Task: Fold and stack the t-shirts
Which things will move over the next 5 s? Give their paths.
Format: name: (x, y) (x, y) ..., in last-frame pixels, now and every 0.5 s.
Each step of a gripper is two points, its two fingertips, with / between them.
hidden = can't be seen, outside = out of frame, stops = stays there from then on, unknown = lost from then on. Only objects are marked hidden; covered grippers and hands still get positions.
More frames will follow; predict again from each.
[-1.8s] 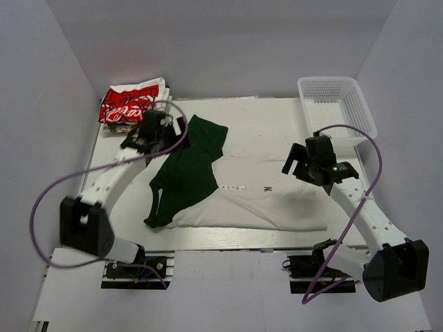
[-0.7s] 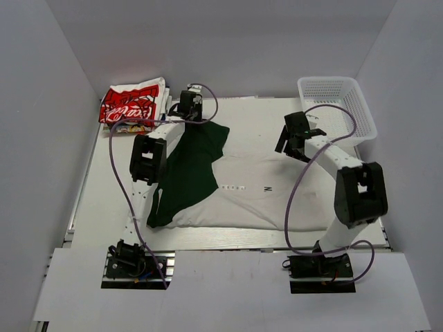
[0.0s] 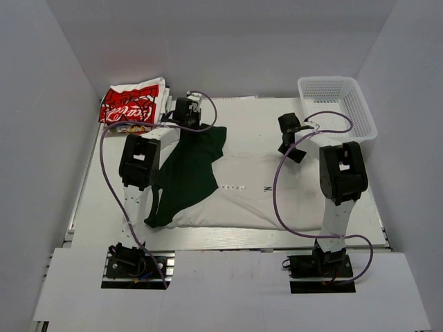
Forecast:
green and white t-shirt: (232, 185) (232, 187) (234, 197) (234, 200) (235, 201) (235, 202) (234, 202) (233, 201) stops
robot's left gripper: (199, 126)/(199, 126) (194, 127)/(194, 127) (180, 161)/(180, 161) (178, 197)/(178, 197) (171, 204)/(186, 197) (188, 192)/(203, 185) (189, 192)/(203, 185) (184, 192)/(199, 183) (182, 192)/(197, 182) (177, 192)/(193, 184) (190, 204)/(207, 200)
robot's right gripper: (288, 155)/(297, 160) (296, 161)/(296, 161) (297, 170)/(297, 170) (301, 193)/(303, 194) (299, 187)/(318, 200) (295, 191)/(317, 196) (313, 192)/(313, 193) (313, 173)/(314, 173) (316, 187)/(332, 202) (299, 175)/(317, 186) (280, 179)/(296, 185)

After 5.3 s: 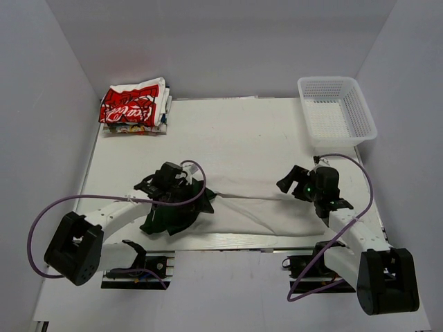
green and white t-shirt: (232, 205) (232, 205) (233, 206) (243, 178) (245, 161) (246, 161) (246, 161) (246, 161) (246, 161) (245, 157) (242, 141)
robot's left gripper: (197, 213)/(213, 211) (214, 217)/(231, 221) (182, 203)/(203, 196) (213, 134)/(232, 130) (241, 115)/(255, 112) (251, 113)/(264, 112) (234, 154)/(246, 160) (218, 229)/(233, 231) (227, 229)/(227, 229) (227, 216)/(227, 216) (228, 169)/(228, 169)
robot's right gripper: (278, 182)/(294, 188) (279, 182)/(296, 188) (277, 187)/(295, 192) (264, 195)/(281, 198) (244, 233)/(258, 226) (242, 217)/(258, 208) (261, 205)/(282, 208) (266, 221)/(287, 226) (269, 222)/(279, 225) (271, 214)/(271, 214) (272, 172)/(272, 172)

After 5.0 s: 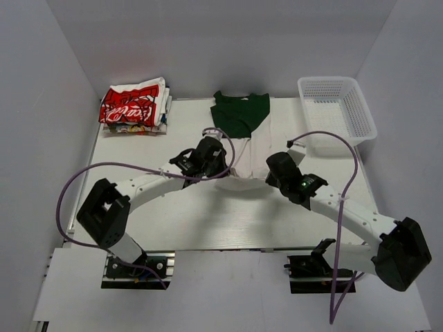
green and white t-shirt: (242, 141) (243, 136) (243, 136) (243, 136) (243, 134) (242, 133) (242, 133) (242, 133) (242, 141) (239, 161) (239, 170)
robot's left gripper: (229, 171)/(229, 171) (225, 145)/(225, 145) (214, 126)/(233, 122) (229, 143)/(244, 144) (233, 130)/(248, 131) (212, 149)/(229, 150) (214, 163)/(225, 163) (217, 166)/(225, 166) (221, 176)/(221, 176) (227, 185)/(227, 185) (223, 177)/(223, 177)
robot's right gripper: (271, 174)/(271, 174) (268, 145)/(268, 145) (256, 123)/(275, 129) (251, 148)/(269, 152) (250, 149)/(269, 153) (257, 159)/(276, 165) (258, 164)/(276, 171) (255, 167)/(269, 173) (264, 177)/(264, 177) (272, 182)/(272, 182) (272, 170)/(272, 170)

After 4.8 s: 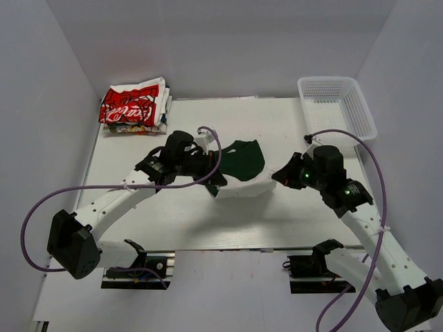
green and white t-shirt: (239, 170) (238, 170) (235, 168) (233, 165) (233, 165) (233, 165) (233, 164) (231, 164) (231, 166) (229, 168) (226, 166)
robot's left gripper: (227, 182)/(227, 182) (220, 173)/(220, 173) (210, 160)/(210, 160) (203, 154)/(211, 150) (197, 142)/(213, 135) (192, 149)/(209, 156) (204, 146)/(209, 148) (210, 141)/(210, 142) (206, 147)/(206, 147) (201, 154)/(202, 154) (188, 155)/(198, 152)
robot's right gripper: (273, 175)/(273, 175) (266, 158)/(266, 158) (256, 143)/(256, 143) (245, 135)/(251, 137) (243, 133)/(260, 138) (247, 139)/(264, 134) (245, 139)/(259, 134) (243, 132)/(243, 132) (243, 132)/(243, 132) (238, 133)/(238, 133) (231, 133)/(239, 133)

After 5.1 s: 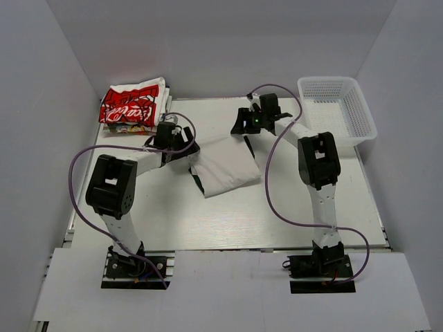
green and white t-shirt: (225, 165) (225, 165) (227, 164) (220, 153) (198, 131) (169, 107) (154, 100) (145, 98) (141, 97) stops
robot's left gripper: (183, 154)/(199, 149) (183, 164)/(200, 158) (202, 170)/(210, 167) (207, 150)/(207, 150) (182, 129)/(182, 129) (157, 92)/(158, 93) (133, 85)/(134, 85) (114, 83)/(115, 83) (106, 91)/(119, 94) (95, 93)/(116, 90) (137, 80)/(157, 87)
robot's right gripper: (231, 132)/(241, 132) (230, 128)/(245, 125) (235, 142)/(250, 139) (247, 147)/(263, 143) (261, 152)/(280, 150) (266, 152)/(287, 151) (265, 155)/(284, 154) (259, 149)/(279, 148) stops

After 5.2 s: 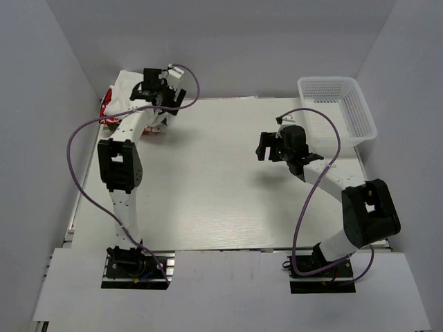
robot's left gripper: (159, 99)/(177, 108) (157, 107)/(172, 116) (151, 101)/(161, 105) (161, 108)/(177, 116) (160, 112)/(172, 122) (150, 103)/(163, 111) (150, 96)/(166, 104) (156, 105)/(172, 114) (154, 110)/(169, 118) (155, 106)/(157, 107) (127, 80)/(129, 80)
robot's right gripper: (257, 150)/(276, 149) (258, 153)/(277, 152) (258, 155)/(278, 154) (258, 157)/(278, 156) stops

